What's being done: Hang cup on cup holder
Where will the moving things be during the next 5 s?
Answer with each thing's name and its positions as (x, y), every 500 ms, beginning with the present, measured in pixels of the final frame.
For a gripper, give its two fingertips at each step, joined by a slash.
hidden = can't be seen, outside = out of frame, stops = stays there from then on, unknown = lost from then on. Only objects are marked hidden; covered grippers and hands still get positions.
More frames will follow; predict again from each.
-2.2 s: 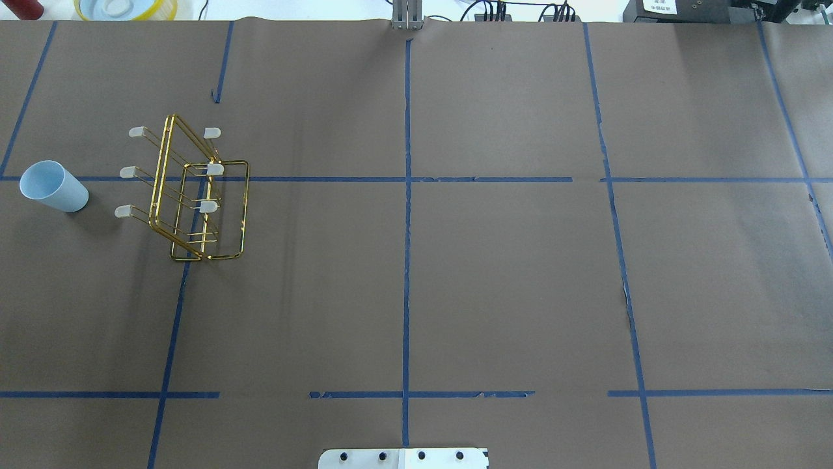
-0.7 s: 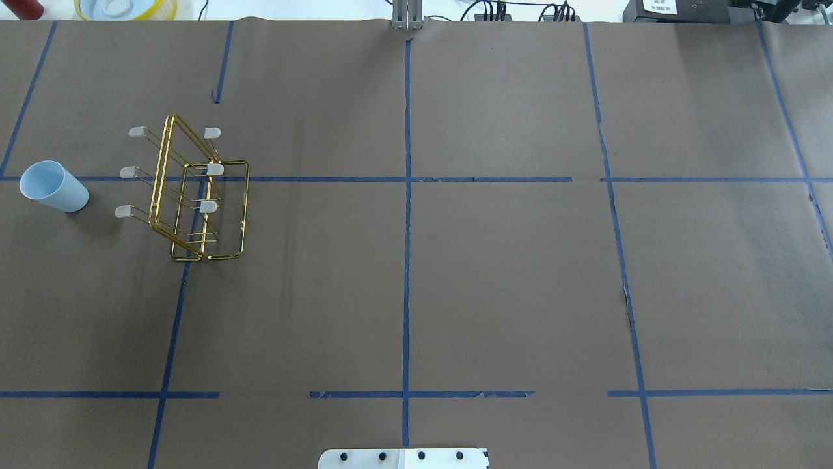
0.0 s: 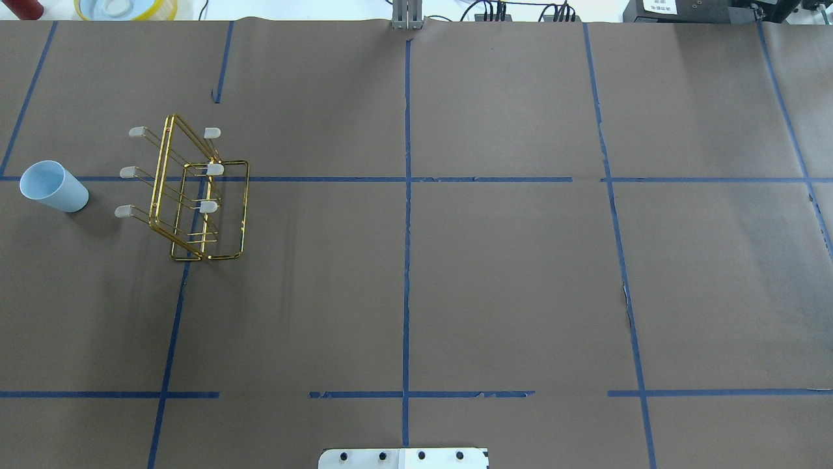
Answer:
light blue cup: (55, 186) (55, 186) (55, 186) (55, 186) (55, 186) (55, 186) (55, 186) (55, 186) (52, 184) (43, 176) (34, 168)
robot's left gripper: outside outside/(4, 180) outside/(52, 190) (12, 204)/(62, 186) (22, 200)/(70, 181) (21, 193)/(70, 174) (31, 193)/(78, 175) (39, 194)/(86, 176) (40, 193)/(87, 176) (37, 193)/(85, 176) (38, 189)/(77, 175)

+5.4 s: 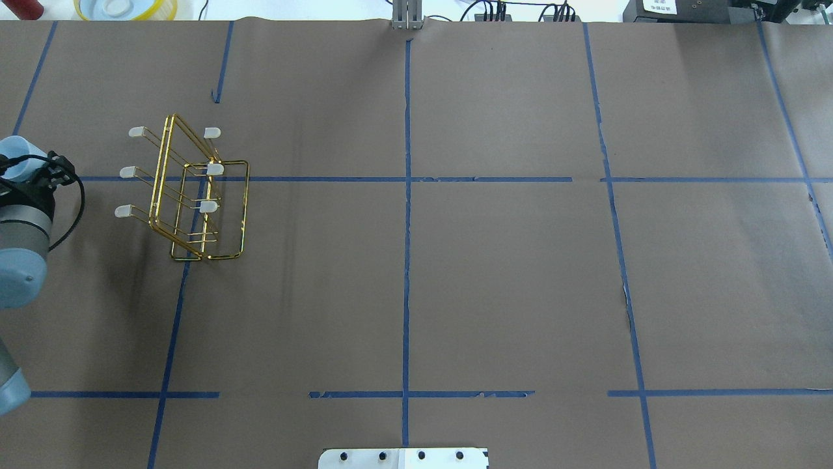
light blue cup: (27, 162) hidden hidden hidden (1, 136) (6, 155) (15, 178) (26, 193) (39, 203) (62, 208) (80, 197)
robot's left gripper: (20, 168)/(54, 153) outside outside outside (8, 143)/outside (19, 150)/outside (45, 173)/outside (66, 194)/(11, 178) (71, 190)/(19, 183) (92, 194)/(43, 188) (106, 184)/(58, 178)

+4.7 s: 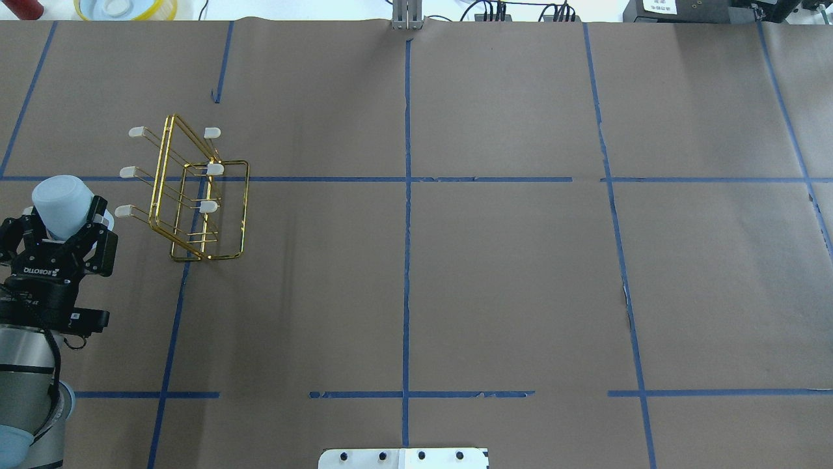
light blue cup: (70, 210) (85, 190) (99, 172) (103, 175) (108, 178) (111, 181) (113, 183) (113, 185) (115, 190) (125, 201) (135, 213)
robot's left gripper: (99, 194)/(51, 188) (107, 171)/(59, 166) (128, 157)/(81, 151) (133, 159)/(87, 152) (138, 163)/(93, 156) (139, 168)/(95, 160) (143, 170)/(99, 161) (141, 174)/(97, 164) (143, 177)/(93, 165) (142, 178)/(83, 164) (115, 173)/(48, 152)

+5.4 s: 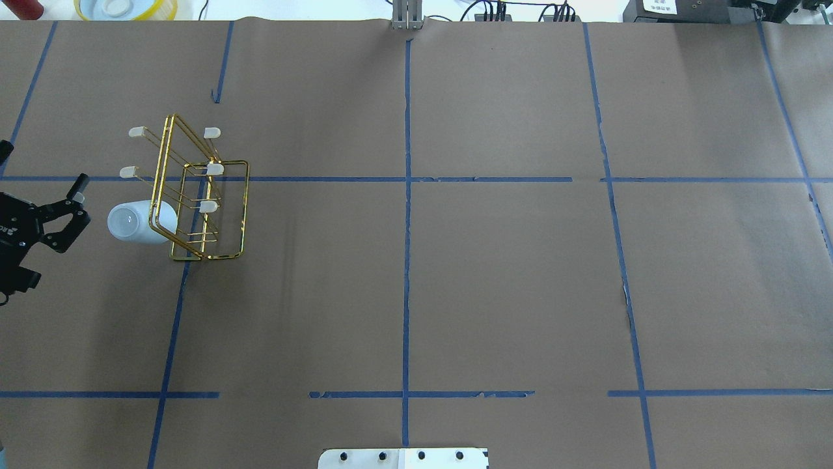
robot's left gripper: (84, 171)/(13, 140) (47, 156)/outside outside outside outside outside outside outside outside stops

